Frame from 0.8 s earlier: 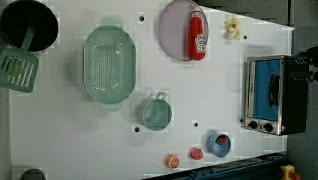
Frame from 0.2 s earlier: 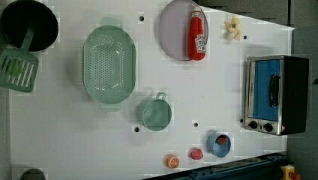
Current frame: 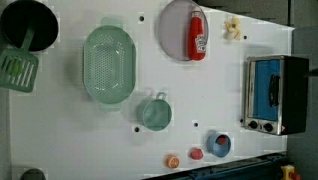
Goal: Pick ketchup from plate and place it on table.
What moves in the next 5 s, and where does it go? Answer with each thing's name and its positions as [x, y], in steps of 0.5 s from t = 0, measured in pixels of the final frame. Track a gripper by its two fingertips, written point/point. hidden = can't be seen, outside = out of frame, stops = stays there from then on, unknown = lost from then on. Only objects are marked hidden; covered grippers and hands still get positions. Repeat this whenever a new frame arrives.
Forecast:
red ketchup bottle: [197, 36] [197, 36] [197, 36] [197, 36] [196, 36] [198, 37] [199, 32] [216, 27] [247, 26] [265, 47] [245, 80]
black robot gripper: [312, 57]/[305, 76] [263, 58]/[270, 72] [223, 56]/[240, 64] [208, 46]/[224, 52] [193, 46]/[208, 50] [184, 47]/[201, 50] [187, 43]/[203, 47] [204, 38]/[221, 43] [232, 36]/[253, 42] [250, 55]/[272, 63] [231, 88]/[250, 94]

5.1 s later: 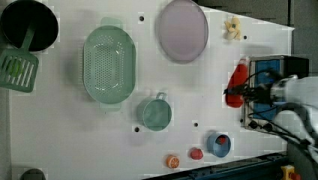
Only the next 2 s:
red ketchup bottle: [238, 85] [209, 92] stops
black robot gripper: [224, 92]/[242, 98] [207, 95]/[220, 103] [222, 84]/[236, 94] [271, 72]/[275, 88] [297, 66]/[295, 84]

